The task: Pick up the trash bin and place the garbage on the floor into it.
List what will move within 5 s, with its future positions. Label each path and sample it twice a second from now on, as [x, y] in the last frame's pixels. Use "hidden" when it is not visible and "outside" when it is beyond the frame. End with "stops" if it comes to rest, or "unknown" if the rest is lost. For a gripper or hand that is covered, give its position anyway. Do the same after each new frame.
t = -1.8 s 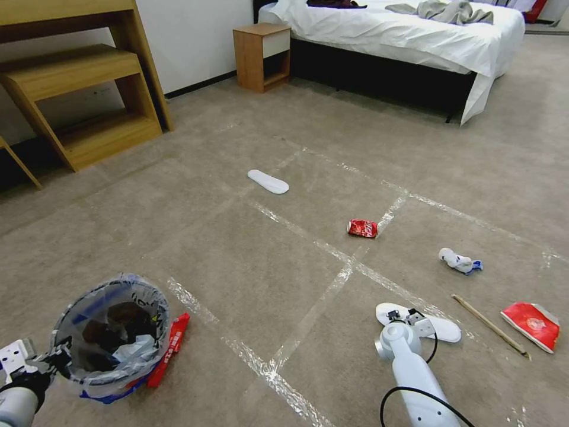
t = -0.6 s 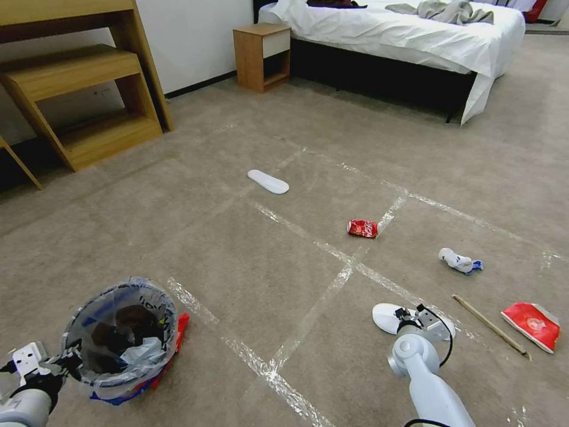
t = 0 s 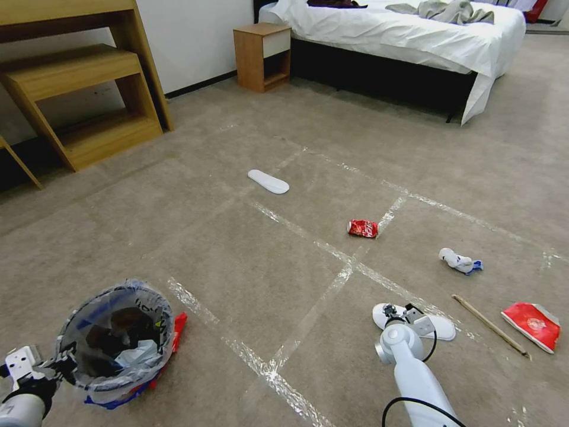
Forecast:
trash bin with plastic liner: [116, 344] [117, 344] [117, 344] [118, 345] [119, 346] [126, 344] [134, 340] [140, 332] [146, 321] [150, 320] [151, 320]
white slipper: [413, 322] [415, 322] [416, 322] [414, 319] [410, 316] [414, 276] [407, 228] [344, 187] [286, 152] [196, 173] [152, 218]
robot's left gripper: [67, 351] [69, 351] [68, 352] [69, 353] [71, 355] [78, 352] [89, 347] [91, 339] [95, 325] [101, 319] [101, 317]
robot's right gripper: [395, 312] [394, 319] [393, 320] [394, 322] [393, 323] [404, 307] [404, 244] [356, 207] [295, 193] [224, 203] [178, 257]

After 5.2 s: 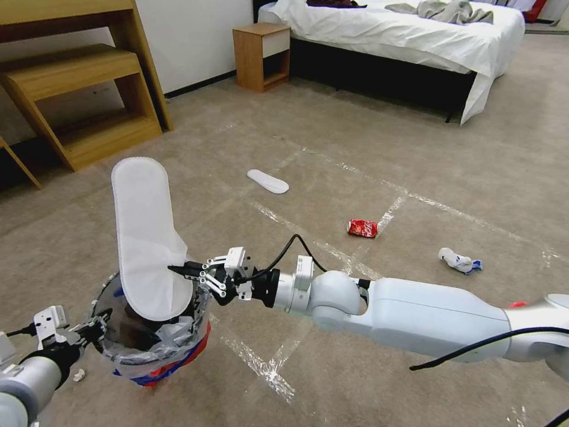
trash bin with plastic liner: [151, 320] [151, 319] [151, 317] [152, 317] [153, 317] [152, 319] [152, 320] [150, 321] [147, 321] [143, 321] [137, 318]
white slipper: [150, 240] [155, 246] [125, 263] [110, 270] [116, 279] [131, 294] [146, 309] [146, 313] [143, 313] [139, 313] [133, 310]
robot's left gripper: [101, 317] [102, 317] [101, 315] [103, 316] [104, 318] [105, 317] [105, 317] [103, 318] [99, 321] [95, 323] [86, 317]
robot's right gripper: [181, 269] [185, 272] [160, 288] [145, 297] [153, 284] [166, 283] [169, 290] [169, 293] [176, 240] [207, 156] [408, 96]

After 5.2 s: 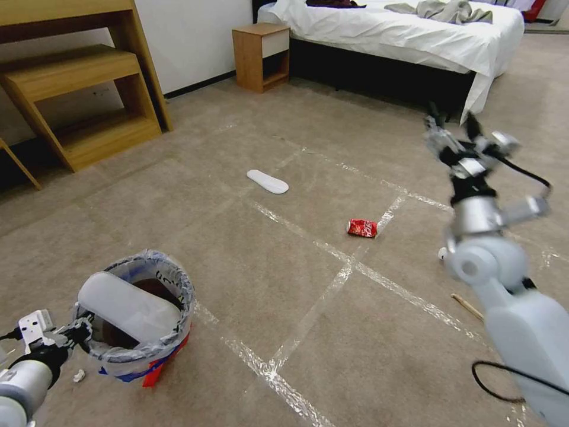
trash bin with plastic liner: [134, 316] [130, 317] [127, 320] [125, 321] [123, 322] [123, 323] [122, 324] stops
white slipper: [130, 308] [126, 309] [122, 313] [120, 314] [119, 316] [118, 317] [117, 318] stops
crushed red cola can: [363, 229] [363, 229] [363, 229] [363, 229] [364, 233] [365, 238] [367, 246] [372, 257] [375, 270] [378, 283] [384, 297]
robot's left gripper: [85, 318] [81, 318] [76, 322] [74, 324] [72, 326] [72, 326] [71, 328] stops
robot's right gripper: [461, 121] [487, 207] [447, 246] [443, 248] [438, 248] [440, 248] [438, 249] stops

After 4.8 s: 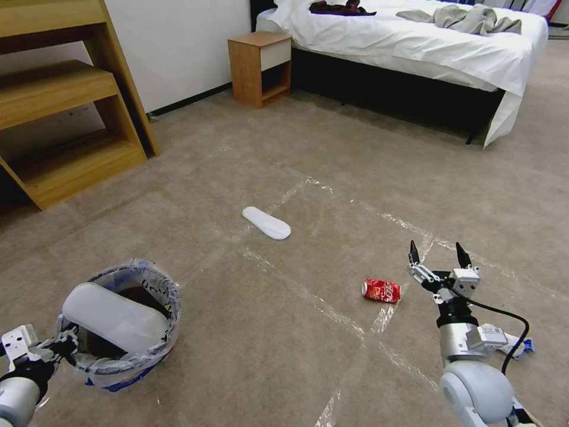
trash bin with plastic liner: [118, 326] [117, 325] [116, 326] [117, 327] [118, 328] [119, 329] [124, 333] [128, 337] [132, 340] stops
white slipper: [115, 319] [113, 319] [113, 320] [114, 321] [115, 322] [116, 323] [120, 327] [124, 330] [128, 334] stops
crushed red cola can: [381, 291] [387, 305] [388, 312] [388, 313] [388, 315] [389, 316] [389, 316] [389, 316] [391, 318] stops
robot's left gripper: [69, 329] [67, 329] [67, 331] [68, 331] [69, 330] [71, 333] [77, 338] [80, 342] [84, 344] stops
robot's right gripper: [436, 250] [433, 251] [431, 252] [430, 251] [426, 250] [408, 290] [399, 313] [382, 309] [379, 305] [385, 311] [391, 315]

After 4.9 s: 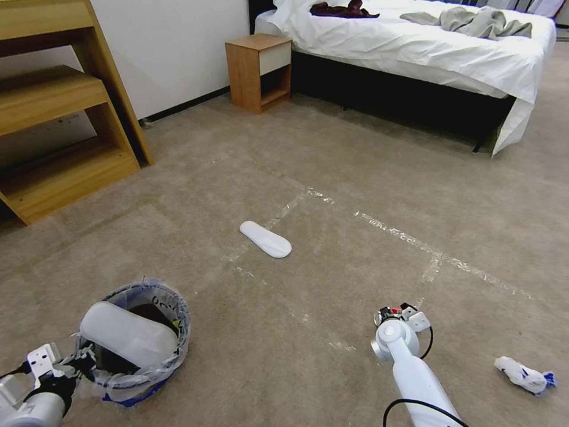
trash bin with plastic liner: [133, 342] [132, 344] [134, 345] [138, 346] [137, 349] [137, 351] stops
white slipper: [128, 336] [128, 338] [131, 339] [134, 340] [133, 342] [133, 344] stops
crushed red cola can: [395, 319] [395, 319] [396, 320] [397, 320] [397, 320] [397, 320] [397, 320] [398, 320] [399, 322] [401, 317] [407, 287]
robot's left gripper: [86, 347] [86, 351] [90, 349] [90, 352] [90, 352] [91, 353] [91, 359] stops
robot's right gripper: [390, 316] [392, 310] [405, 332] [381, 329] [387, 325] [384, 324] [384, 319] [382, 319] [381, 319] [381, 317] [389, 290]

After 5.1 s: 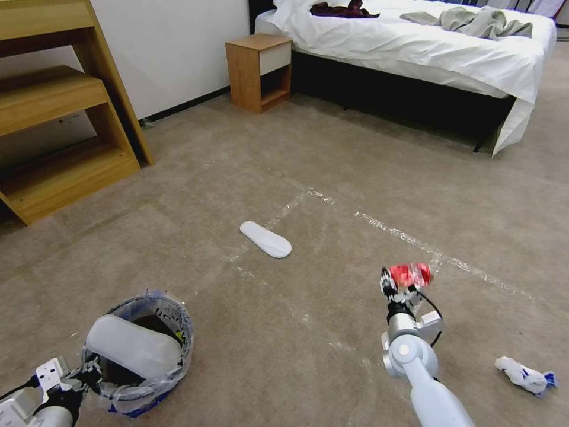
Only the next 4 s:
trash bin with plastic liner: [138, 353] [138, 342] [146, 335] [149, 330] [148, 325] [145, 323] stops
white slipper: [133, 347] [134, 336] [141, 328] [144, 323] [144, 318] stops
crushed red cola can: [409, 276] [384, 192] [283, 182] [229, 207] [187, 235] [165, 268] [152, 280] [137, 281] [143, 280]
robot's left gripper: [92, 360] [92, 347] [98, 339] [105, 331] [101, 326] stops
robot's right gripper: [389, 281] [359, 208] [270, 218] [217, 233] [189, 271] [174, 300] [162, 312] [147, 312] [155, 308]

